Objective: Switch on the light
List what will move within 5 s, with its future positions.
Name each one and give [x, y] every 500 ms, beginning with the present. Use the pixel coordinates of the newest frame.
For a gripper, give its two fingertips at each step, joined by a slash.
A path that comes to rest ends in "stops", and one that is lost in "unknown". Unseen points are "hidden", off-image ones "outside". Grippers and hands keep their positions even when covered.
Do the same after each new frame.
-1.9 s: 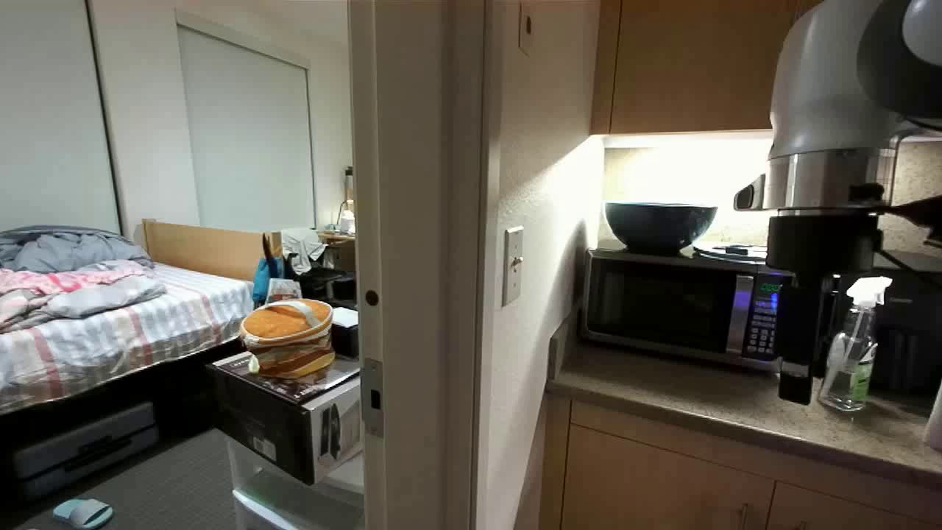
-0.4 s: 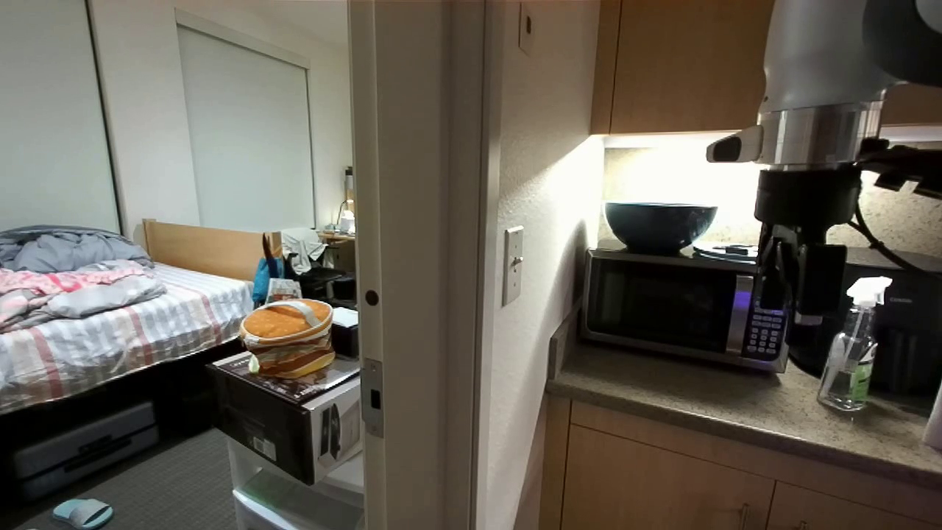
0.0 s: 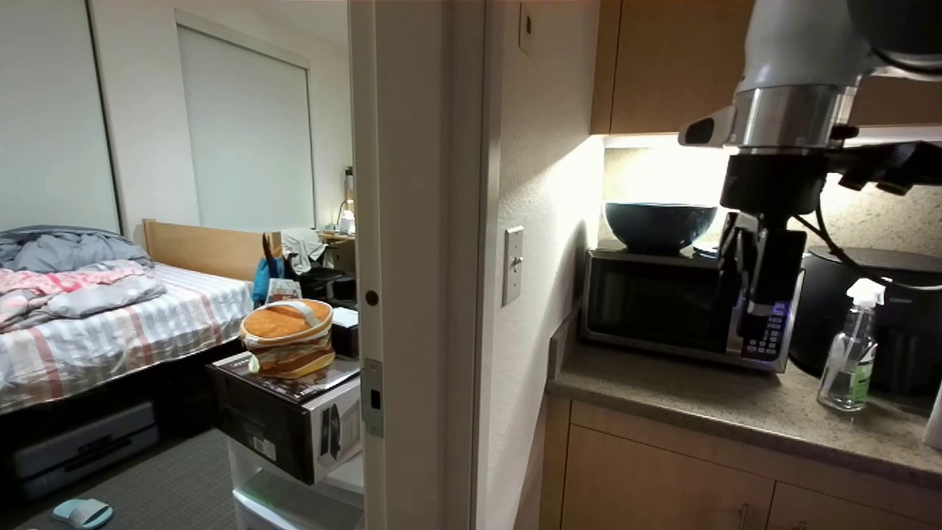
gripper: [727, 305]/[747, 335] [664, 292]/[696, 321] [638, 281]/[658, 307] [579, 251]/[567, 268] [578, 250]/[566, 267] [571, 252]/[556, 269] [563, 246]/[545, 260] [558, 241]/[539, 255] [546, 236]/[521, 247] stops

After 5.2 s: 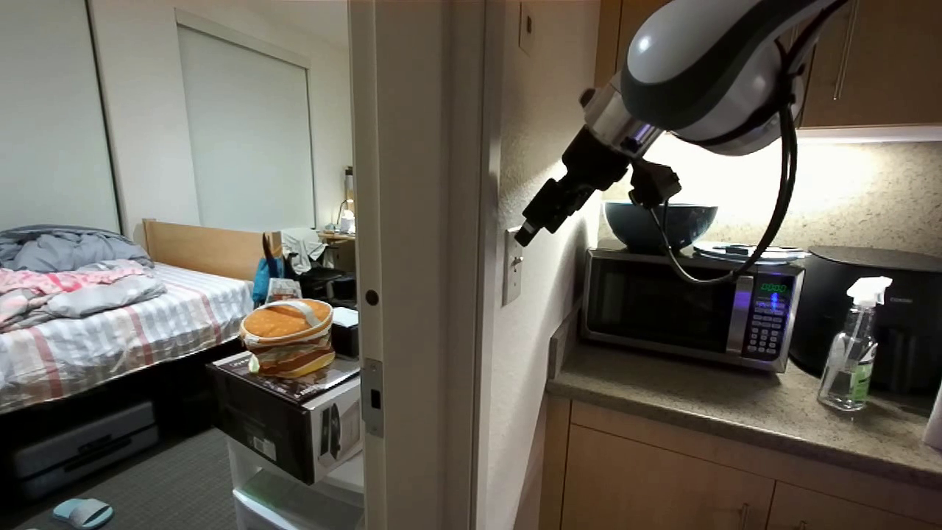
gripper: [547, 231]/[521, 242] [550, 233]/[522, 244] [552, 236]/[523, 246] [552, 239]/[522, 249] [554, 246]/[524, 255] [551, 248]/[522, 257] [551, 238]/[521, 248] [551, 239]/[521, 249] [553, 245]/[523, 255] [565, 273]/[536, 283] [565, 274]/[535, 283]

